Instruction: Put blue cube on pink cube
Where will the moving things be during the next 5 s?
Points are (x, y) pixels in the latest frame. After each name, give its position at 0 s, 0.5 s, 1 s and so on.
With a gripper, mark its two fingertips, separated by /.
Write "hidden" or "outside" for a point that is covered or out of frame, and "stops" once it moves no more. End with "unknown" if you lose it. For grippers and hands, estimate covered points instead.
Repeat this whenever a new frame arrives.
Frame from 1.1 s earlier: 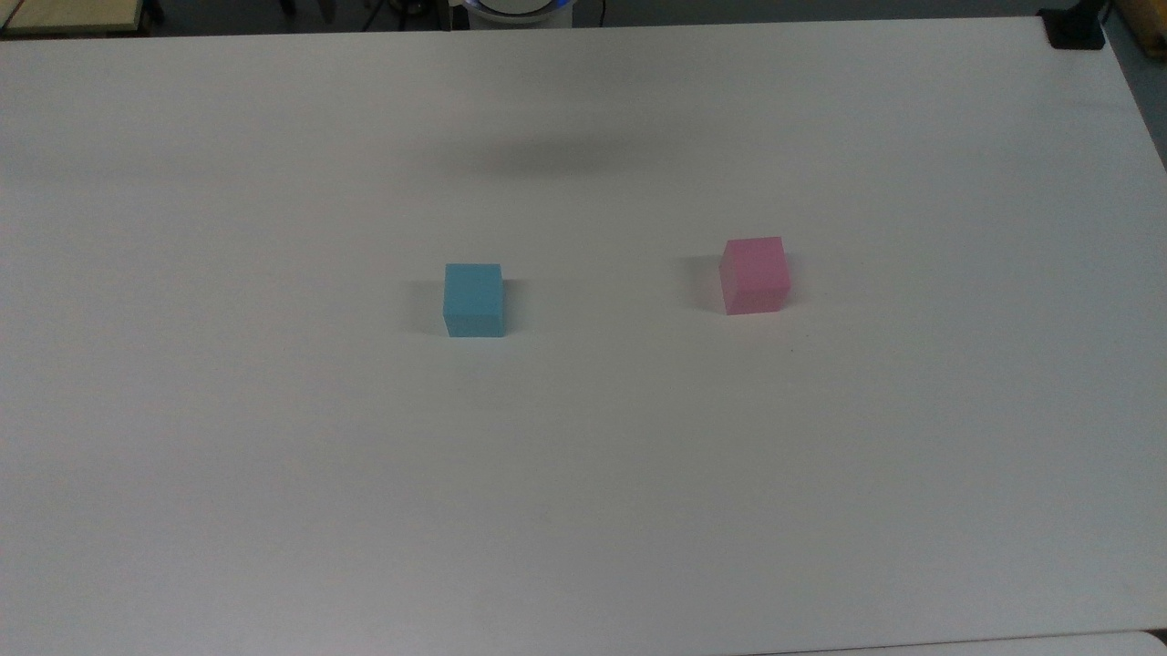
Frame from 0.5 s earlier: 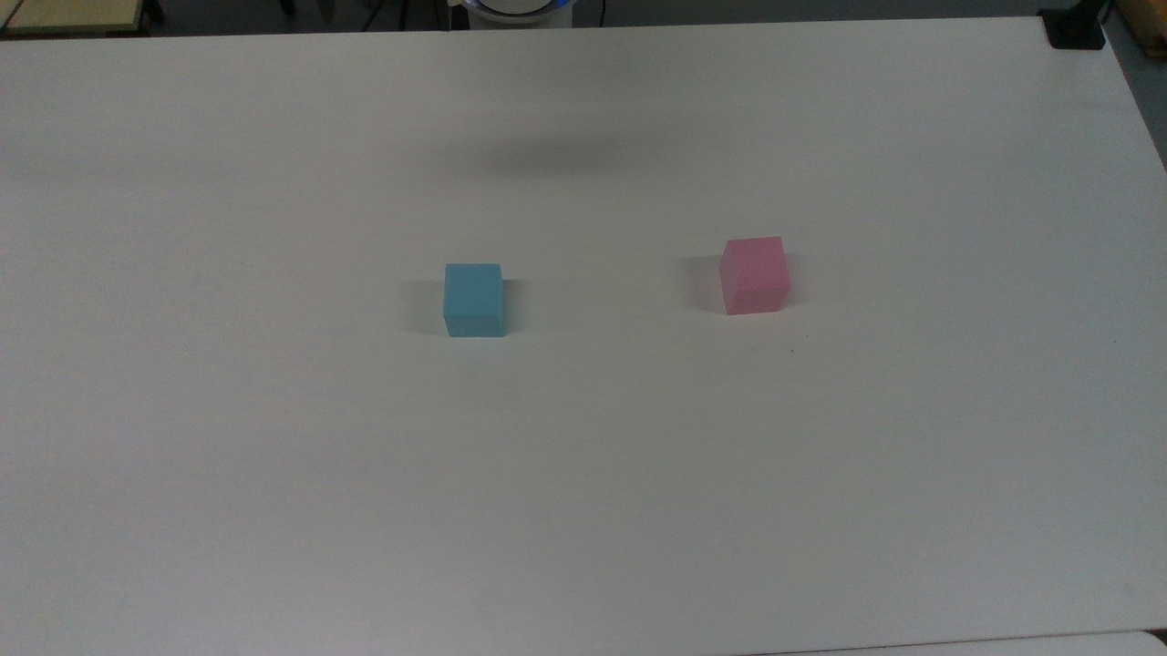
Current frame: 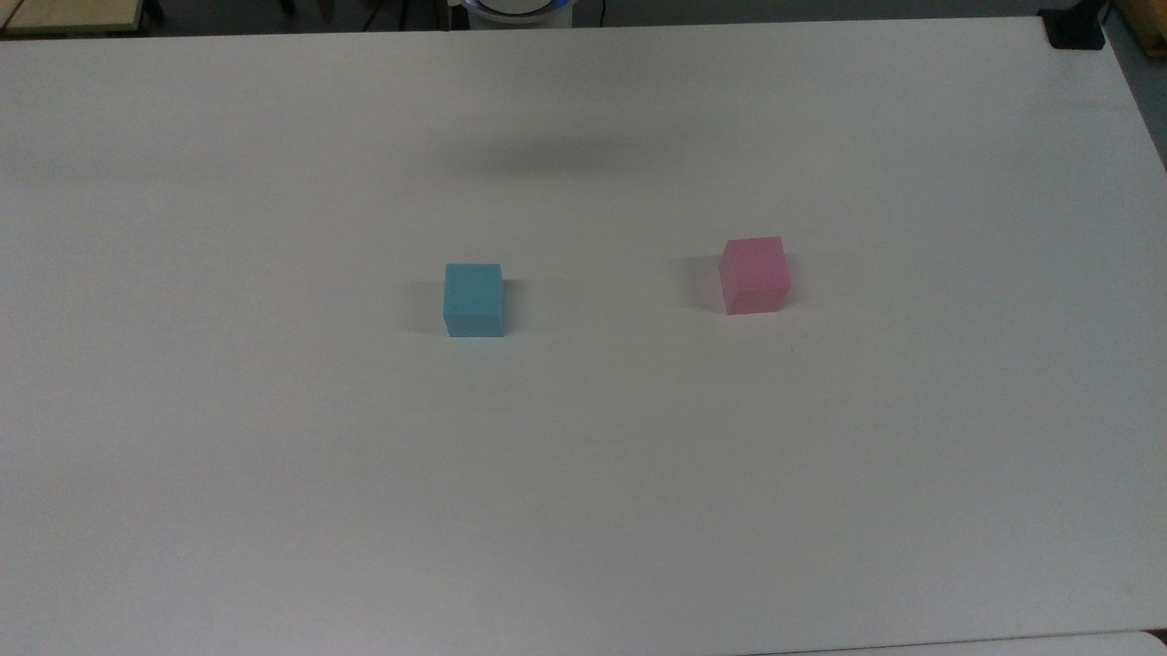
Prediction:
blue cube: (474, 301) (474, 301) (474, 301) (474, 301) (474, 301) (474, 301) (470, 292) (454, 247) (475, 196) (613, 157) (805, 115)
gripper: (337, 19)/(444, 26) (342, 72)/(446, 78) (370, 178)/(463, 182) (417, 257)/(499, 261) (437, 281)/(517, 283) (440, 295)/(511, 297) (450, 300)/(499, 302) (425, 240)/(484, 243) (427, 195)/(491, 197) (606, 146)/(672, 142) (784, 114)/(845, 109)

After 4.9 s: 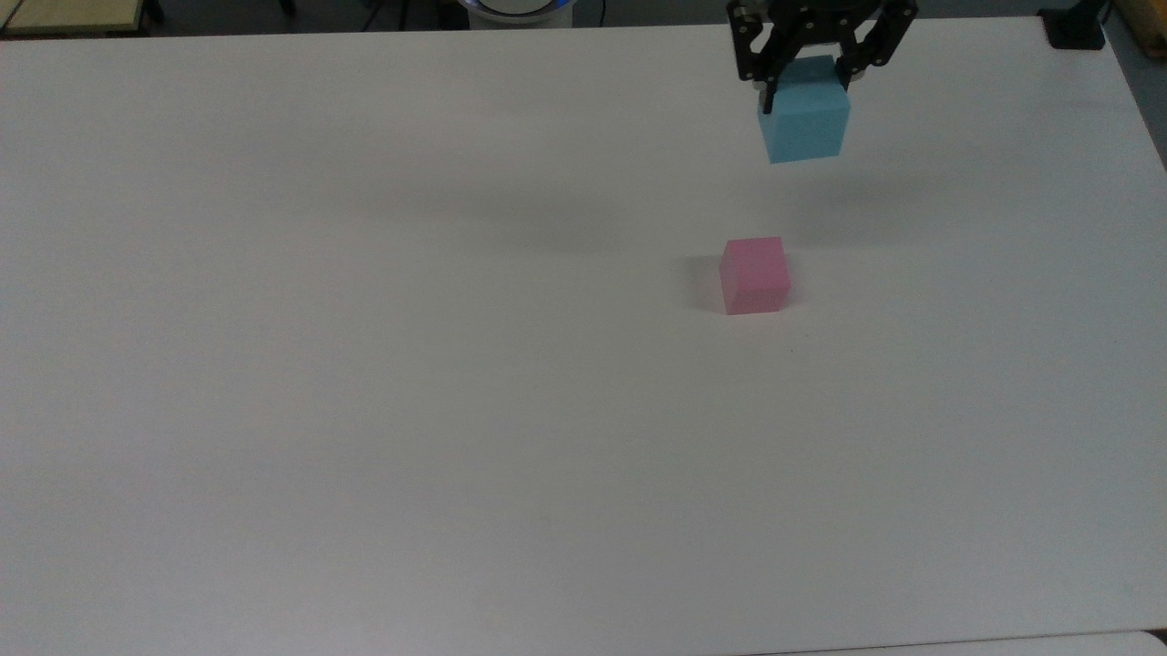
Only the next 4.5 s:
blue cube: (804, 109) (804, 146) (777, 223) (764, 240) (767, 245) stops
gripper: (768, 110)/(831, 105) (777, 143)/(835, 140) (753, 223)/(805, 222) (740, 239)/(790, 239) (745, 243)/(795, 242) (724, 247)/(799, 250) (733, 231)/(816, 234) (713, 31)/(813, 38) outside outside

